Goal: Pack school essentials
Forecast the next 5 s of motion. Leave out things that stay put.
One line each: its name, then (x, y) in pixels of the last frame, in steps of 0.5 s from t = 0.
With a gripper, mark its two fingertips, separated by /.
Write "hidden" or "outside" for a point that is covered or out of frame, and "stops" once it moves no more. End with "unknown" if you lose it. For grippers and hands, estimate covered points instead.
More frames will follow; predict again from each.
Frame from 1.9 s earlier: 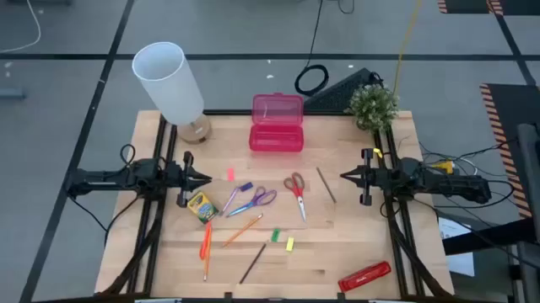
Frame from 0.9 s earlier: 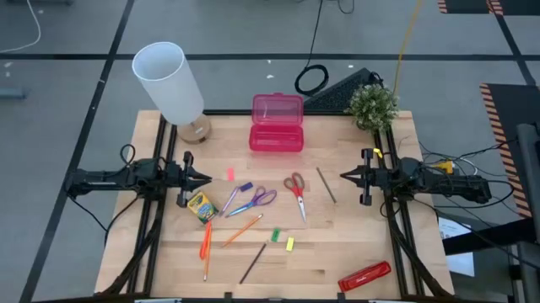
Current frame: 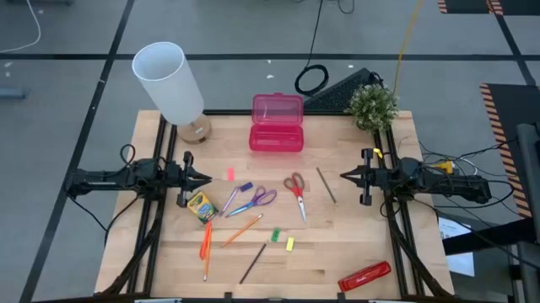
robot's left gripper: (212, 180)/(212, 182) (212, 180)/(212, 182) (212, 180)/(212, 182) (212, 180)/(212, 182) (207, 179)/(207, 181) (203, 168)/(203, 171) (203, 159)/(203, 162) (201, 154)/(201, 157) (200, 152)/(200, 155) (200, 142)/(201, 145) (208, 144)/(208, 147)
robot's right gripper: (339, 177)/(339, 177) (339, 177)/(339, 177) (339, 177)/(339, 177) (339, 177)/(339, 177) (339, 177)/(339, 177) (339, 177)/(339, 177) (339, 177)/(339, 177) (338, 179)/(338, 179) (338, 181)/(338, 181) (344, 167)/(344, 167) (338, 148)/(338, 148)

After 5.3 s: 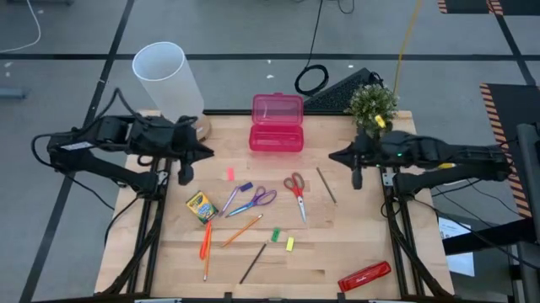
purple pen: (229, 201) (229, 201) hidden hidden (229, 201) (229, 201) (231, 202) (233, 202) (234, 202) (235, 197) (245, 177)
robot's left gripper: (215, 152)/(215, 155) (227, 179)/(227, 182) (230, 195)/(232, 197) (225, 195)/(230, 201) (225, 196)/(231, 201) (225, 196)/(231, 201) (228, 199)/(230, 201) (228, 199)/(230, 201) (230, 198)/(232, 199) (233, 189)/(235, 191) (244, 176)/(246, 178)
robot's right gripper: (329, 156)/(329, 156) (323, 170)/(323, 170) (324, 172)/(324, 172) (324, 173)/(324, 173) (324, 173)/(324, 173) (324, 174)/(324, 174) (325, 185)/(325, 185) (324, 192)/(324, 192) stops

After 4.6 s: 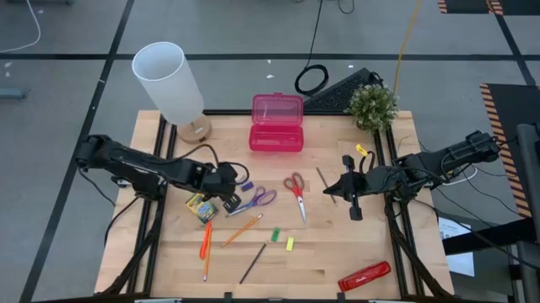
purple pen: (236, 194) (247, 173) (256, 149) (262, 141) (267, 133) (272, 125) (272, 131) (273, 137) stops
robot's left gripper: (234, 187)/(235, 189) (247, 172)/(247, 175) (255, 149)/(256, 151) (262, 127)/(263, 130) (268, 118)/(269, 121) (274, 124)/(274, 126) (274, 131)/(274, 133) (272, 136)/(272, 138) (271, 138)/(271, 140) stops

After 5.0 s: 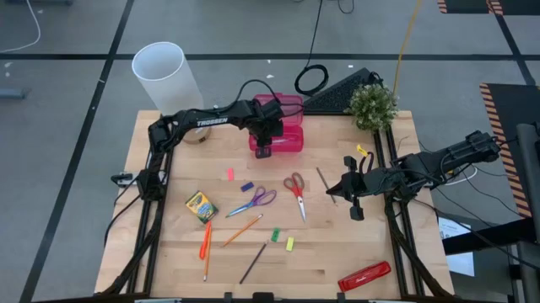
robot's left gripper: (269, 142)/(269, 144) (269, 140)/(269, 145) (269, 135)/(270, 141) (268, 132)/(270, 139) (258, 149)/(260, 156) (253, 155)/(255, 162) (254, 156)/(256, 163) (255, 161)/(256, 168) (255, 165)/(256, 172) stops
robot's right gripper: (327, 193)/(327, 193) (327, 193)/(327, 193) (327, 193)/(327, 193) (326, 188)/(326, 187) (325, 188)/(326, 183) stops

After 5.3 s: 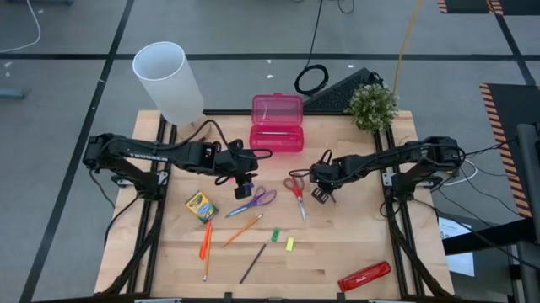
gray pencil: (327, 185) (327, 186) (329, 185) (327, 181) (322, 170) (317, 150) (304, 129) (288, 120) (280, 122) (277, 127) (277, 132)
robot's left gripper: (256, 167)/(257, 174) (256, 167)/(258, 174) (256, 167)/(258, 174) (257, 167)/(259, 174) (253, 168)/(254, 175) (248, 164)/(249, 171) (240, 159)/(242, 167) stops
robot's right gripper: (323, 186)/(326, 182) (326, 185)/(327, 185) (327, 184)/(328, 183) (326, 180)/(326, 180) (318, 172)/(319, 171) (315, 148)/(316, 147) (302, 129)/(302, 128) (286, 119)/(286, 118) (280, 117)/(280, 116) (275, 125)/(275, 124) (274, 133)/(274, 132)

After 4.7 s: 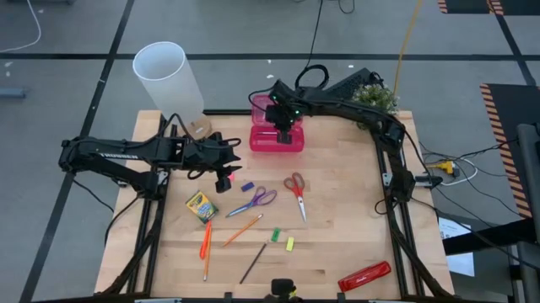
robot's left gripper: (240, 160)/(242, 167) (241, 160)/(242, 168) (241, 160)/(242, 168) (241, 160)/(242, 168) (237, 166)/(239, 173) (239, 189)/(240, 196) (238, 214)/(241, 220) (243, 229)/(245, 236) stops
robot's right gripper: (275, 129)/(275, 128) (276, 137)/(276, 136) (276, 139)/(277, 137) (276, 140)/(276, 136) (284, 142)/(284, 136) (305, 164)/(306, 158) (316, 168)/(317, 163) (320, 177)/(321, 172) stops

